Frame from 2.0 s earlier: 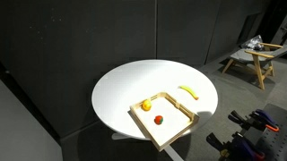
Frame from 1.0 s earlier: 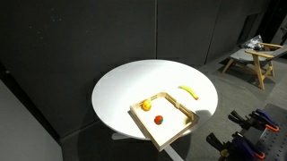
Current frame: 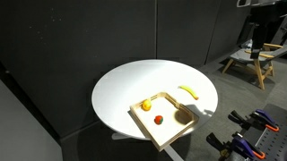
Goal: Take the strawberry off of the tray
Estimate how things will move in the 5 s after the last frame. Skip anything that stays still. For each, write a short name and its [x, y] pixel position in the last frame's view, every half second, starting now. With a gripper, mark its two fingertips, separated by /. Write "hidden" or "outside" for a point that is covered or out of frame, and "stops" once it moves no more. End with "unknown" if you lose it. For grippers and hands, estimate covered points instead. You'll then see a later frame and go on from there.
gripper: [255, 52]/[254, 59] [237, 61]/[235, 70] [226, 71]/[221, 80] [215, 78]/[207, 87] [209, 81]/[198, 88] [208, 81]/[197, 88] [207, 82]/[196, 89] [200, 90]/[190, 96] [193, 94]/[182, 101] [187, 97]/[177, 105] [182, 101]/[172, 109]

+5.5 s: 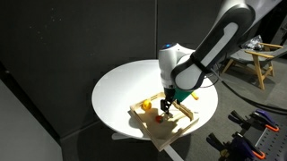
red strawberry: [159, 120] [159, 120] [159, 120] [159, 120] [159, 119] [160, 118] [162, 115] [164, 107] [171, 100] [177, 92] [182, 88]
gripper: [179, 104]/[169, 113] [176, 107]/[166, 117] [173, 109]/[165, 120] [169, 109]/[161, 120] [165, 111]/[157, 121] [163, 114]/[158, 121] [165, 113]/[161, 119] [167, 104]/[162, 109] [174, 95]/[169, 99] [181, 90]/[176, 93] [186, 86]/[181, 89]

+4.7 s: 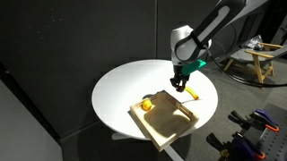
red strawberry: [180, 89] [184, 86] [187, 86] [186, 88] [185, 90] [184, 91] [184, 92] stops
gripper: [184, 88]/[178, 91] [188, 85]/[183, 88] [191, 85]/[185, 87] [190, 87]/[185, 89] [189, 89]/[183, 91] [188, 91]/[182, 92] [187, 91]/[182, 93] [189, 91]/[181, 94] [189, 90]/[179, 94] [190, 88]/[179, 93] [191, 87]/[181, 92]

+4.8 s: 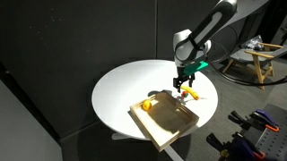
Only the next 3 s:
gripper: [191, 87]/[180, 92] [192, 87]/[181, 93] [195, 86]/[185, 94] [198, 83]/[187, 91] [200, 79]/[189, 86] [207, 74]/[196, 82] [215, 72]/[203, 80]

